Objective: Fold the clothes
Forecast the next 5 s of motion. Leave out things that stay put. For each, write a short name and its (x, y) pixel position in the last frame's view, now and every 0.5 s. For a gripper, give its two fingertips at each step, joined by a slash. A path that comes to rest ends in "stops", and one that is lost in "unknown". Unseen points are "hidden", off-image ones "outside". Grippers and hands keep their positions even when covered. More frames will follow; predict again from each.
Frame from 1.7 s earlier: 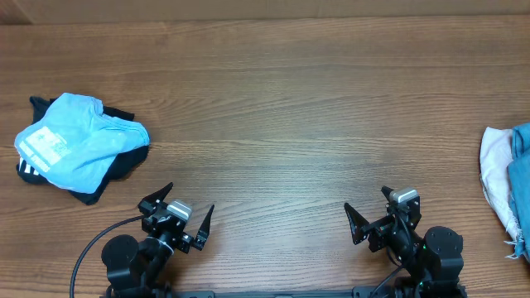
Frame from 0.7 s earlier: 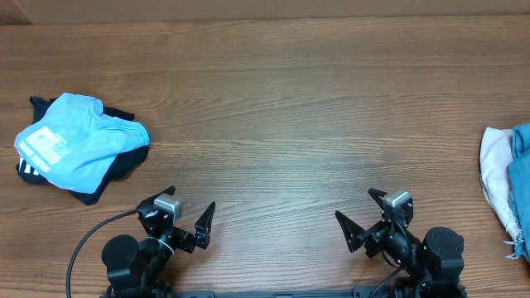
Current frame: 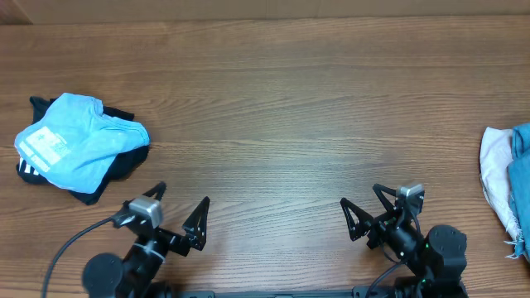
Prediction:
blue jeans: (525, 186) (525, 186) (525, 186) (525, 186) (521, 180) (462, 151) (377, 130) (343, 135) (346, 131) (346, 131) (336, 129)
off-white cloth: (509, 178) hidden hidden (509, 178) (506, 174) (502, 169) hidden (496, 167) stops
robot's left gripper: (166, 184)/(206, 197) (148, 159)/(189, 157) (146, 136)/(185, 127) (145, 137)/(184, 127) (146, 138)/(185, 127) (145, 132)/(184, 123) (146, 133)/(185, 123) (167, 133)/(193, 131) (225, 159)/(248, 169) (236, 179)/(257, 183) (241, 163)/(241, 163)
robot's right gripper: (342, 200)/(373, 187) (351, 153)/(385, 153) (440, 90)/(476, 121) outside outside (480, 72)/(480, 72) (320, 77)/(321, 77) (302, 87)/(333, 93) (318, 131)/(350, 138) (354, 114)/(386, 128) (354, 116)/(386, 129)

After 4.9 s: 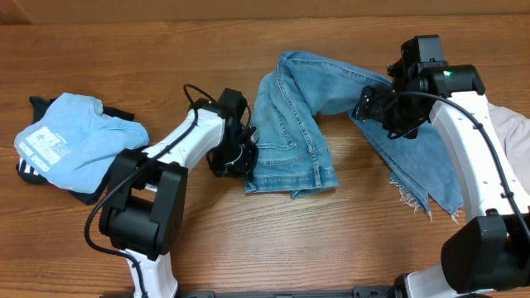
blue jeans: (347, 132) (307, 124) (267, 116) (228, 108) (230, 108) (240, 108) (269, 110) (305, 120) (335, 131) stops
robot's left gripper: (249, 179)/(249, 179) (159, 76)/(159, 76) (134, 50)/(134, 50) (121, 37)/(121, 37) (126, 43)/(127, 43) (126, 43)/(127, 43) (101, 42)/(149, 45) (140, 77)/(175, 81) (159, 91)/(197, 102) (177, 200)/(212, 196) (208, 208)/(208, 208)
robot's right gripper: (354, 115)/(385, 128) (354, 117)/(386, 130) (358, 113)/(393, 126) (358, 121)/(392, 135) (402, 142)/(432, 164) (398, 150)/(399, 150) (466, 100)/(466, 100) (520, 60)/(521, 60) outside outside outside

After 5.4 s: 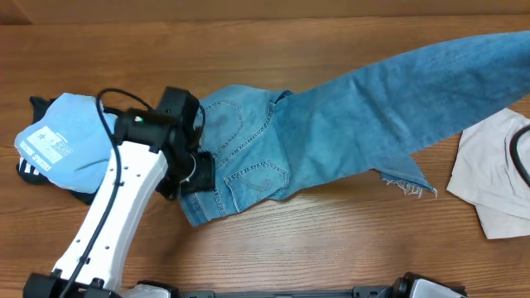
blue jeans: (343, 124) (343, 127) (348, 126) (346, 128) (341, 131) (336, 132) (334, 133) (324, 136) (297, 140) (334, 122) (344, 127)
robot's left gripper: (189, 190)/(213, 186) (204, 213)/(210, 210) (182, 121)/(183, 120) (169, 152)/(186, 149) (171, 183)/(190, 179) (149, 202)/(188, 189) (162, 225)/(198, 211) (174, 169)/(175, 168) (119, 118)/(129, 116) (166, 125)/(178, 122) (177, 143)/(211, 140)

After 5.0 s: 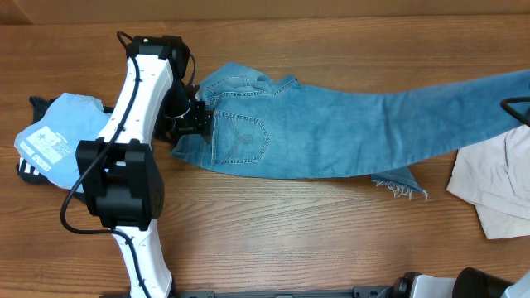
blue jeans: (344, 127) (330, 139) (330, 139) (330, 139) (329, 139) (324, 137) (316, 134) (310, 130) (311, 127) (308, 125) (300, 132)
robot's left gripper: (178, 144)/(210, 141) (181, 137)/(191, 137) (169, 128)/(210, 124) (176, 104)/(214, 101) (196, 92)/(233, 107) (237, 113)/(262, 132) (247, 163)/(269, 182) (224, 175)/(243, 184) (206, 167)/(227, 173) (231, 154)/(245, 161) (224, 145)/(224, 145)
robot's right gripper: outside (511, 86)/(528, 103) (358, 161)/(375, 171) (342, 182)/(355, 194) (345, 165)/(350, 172) (346, 130)/(346, 130) (347, 119)/(347, 119) (345, 115)/(345, 115) (349, 112)/(349, 112) (348, 107)/(349, 107) (348, 117)/(349, 119)

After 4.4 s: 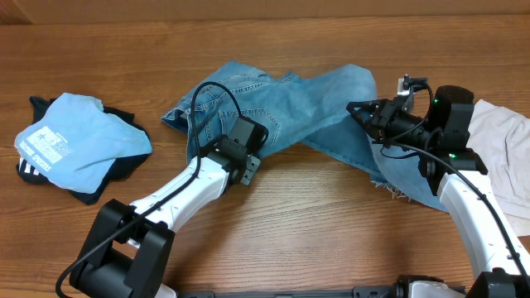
blue jeans: (310, 124) (301, 131) (293, 137) (286, 141) (281, 136) (277, 133) (274, 136) (270, 138) (271, 186) (310, 178) (353, 156)
robot's left gripper: (227, 154)/(247, 164) (234, 161)/(234, 161) (169, 124)/(169, 124) (150, 116)/(151, 116) (142, 98)/(142, 98) (145, 98)/(146, 98) (144, 97)/(144, 97) (116, 26)/(116, 26) (29, 77)/(29, 77) (96, 97)/(96, 97) (172, 67)/(173, 67)
robot's right gripper: (349, 107)/(349, 107) (347, 107)/(347, 107) (376, 172)/(388, 188) (393, 202)/(401, 218) (422, 175)/(422, 175) (396, 183)/(406, 199) (412, 186)/(412, 186) outside outside outside outside

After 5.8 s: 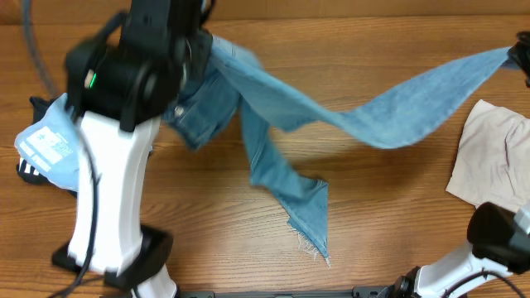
blue jeans: (305, 120) (276, 143) (252, 195) (240, 155) (218, 98) (194, 96) (217, 89) (299, 103) (347, 162) (340, 178) (340, 177)
robot's left gripper: (174, 35)/(175, 35) (205, 64)/(206, 64) (161, 77)/(163, 78) (187, 36)/(187, 36) outside outside outside (187, 13)/(188, 13) (135, 64)/(140, 65) (252, 113)/(263, 121) (299, 197)/(305, 212)
robot's right gripper: (513, 51)/(513, 52) (503, 54)/(503, 55) (513, 66)/(513, 66) (414, 69)/(422, 74) (269, 114)/(288, 104) (209, 163)/(221, 139) (243, 124)/(243, 124) (455, 43)/(455, 43) (464, 86)/(465, 86) (424, 65)/(424, 65) (429, 68)/(429, 68)

